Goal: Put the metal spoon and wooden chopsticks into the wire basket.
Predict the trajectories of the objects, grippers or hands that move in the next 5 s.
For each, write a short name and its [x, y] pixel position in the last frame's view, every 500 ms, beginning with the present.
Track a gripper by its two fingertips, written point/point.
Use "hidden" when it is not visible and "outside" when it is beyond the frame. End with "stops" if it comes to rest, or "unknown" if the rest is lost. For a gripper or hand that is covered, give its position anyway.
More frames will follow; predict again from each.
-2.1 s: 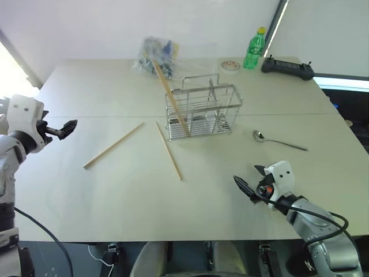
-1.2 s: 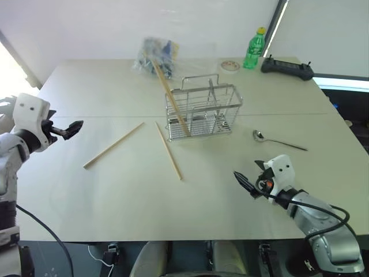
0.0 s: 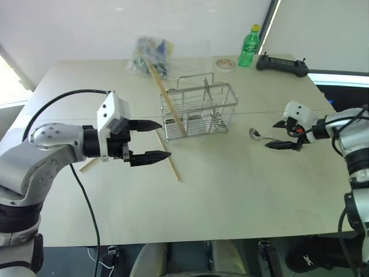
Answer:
metal spoon: [276, 140] [274, 139] [274, 138] [274, 138] [271, 135] [264, 118] [246, 63] [214, 59] [215, 91] [219, 98] [220, 98]
left gripper: [172, 154]/[163, 126] [172, 151]/[162, 122] [171, 146]/[160, 117] [169, 140]/[157, 111] [167, 136]/[155, 108] [165, 118]/[150, 92] [167, 90]/[148, 65] [166, 88]/[146, 64] [164, 87]/[145, 62] [147, 92]/[130, 67] [125, 108]/[111, 86]
right gripper: [265, 145]/[272, 126] [264, 145]/[270, 131] [262, 141]/[267, 134] [263, 139]/[268, 134] [264, 133]/[267, 131] [258, 116]/[260, 113] [240, 61]/[243, 55] [211, 51]/[215, 48] [212, 63]/[224, 56] [232, 86]/[248, 69] [247, 130]/[258, 104]

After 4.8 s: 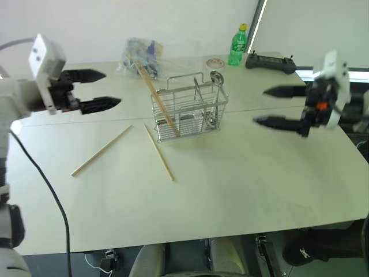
metal spoon: [217, 98] [223, 98] [225, 98] [228, 99] stops
wooden chopstick: [102, 150] [107, 148] [108, 147] [111, 145] [109, 144] [105, 85] [100, 26] [134, 36] [168, 69] [187, 96] [188, 99]
wooden chopstick: [159, 152] [163, 151] [164, 150] [167, 150] stops
left gripper: [122, 100]/[107, 76] [129, 120]/[117, 102] [133, 132]/[121, 117] [140, 135]/[127, 121] [131, 129]/[128, 125] [112, 70]/[108, 68] [92, 12]/[88, 11] [130, 6]/[122, 5] [175, 15]/[159, 13] [198, 13]/[173, 12] [143, 23]/[112, 21]
right gripper: [253, 120]/[263, 92] [237, 145]/[250, 120] [234, 158]/[250, 135] [236, 158]/[253, 135] [238, 155]/[256, 133] [236, 156]/[253, 134] [234, 158]/[250, 135] [234, 157]/[250, 135] [235, 153]/[253, 133] [236, 148]/[254, 129] [234, 151]/[252, 131]

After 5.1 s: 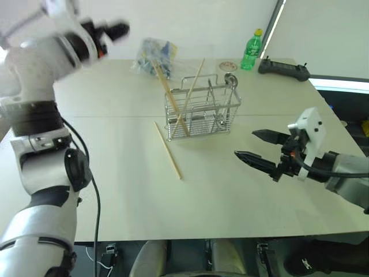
wooden chopstick: [168, 150] [167, 150] [168, 150] [168, 150] [170, 150] [170, 150] [169, 151] [167, 150] [169, 150] [134, 149] [127, 127]
left gripper: [129, 27]/[98, 24] [141, 107]/[119, 100] [153, 117]/[132, 111] [165, 128]/[145, 122] [168, 127]/[149, 124] [162, 127]/[153, 125] [159, 126]/[154, 125] [162, 127]/[147, 122] [165, 126]/[151, 123] [147, 126]/[144, 125] [125, 103]/[122, 102]
right gripper: [234, 152]/[251, 132] [229, 154]/[246, 136] [225, 154]/[242, 135] [221, 154]/[238, 134] [223, 149]/[241, 131] [223, 144]/[242, 127] [224, 141]/[243, 124] [224, 140]/[243, 123] [225, 140]/[243, 123] [225, 140]/[245, 123] [227, 143]/[245, 127]

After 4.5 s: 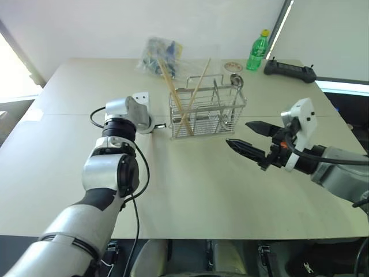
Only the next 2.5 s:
wooden chopstick: [134, 149] [127, 127] [119, 105] [114, 6] [158, 46] [184, 87]
left gripper: [147, 126]/[144, 125] [125, 103]/[122, 102] [104, 80]/[100, 79] [96, 0]/[92, 0] [151, 7]/[140, 8] [187, 17]/[165, 18]
right gripper: [225, 140]/[245, 123] [227, 143]/[245, 127] [228, 146]/[245, 130] [228, 149]/[246, 133] [230, 147]/[249, 131] [232, 144]/[252, 130]

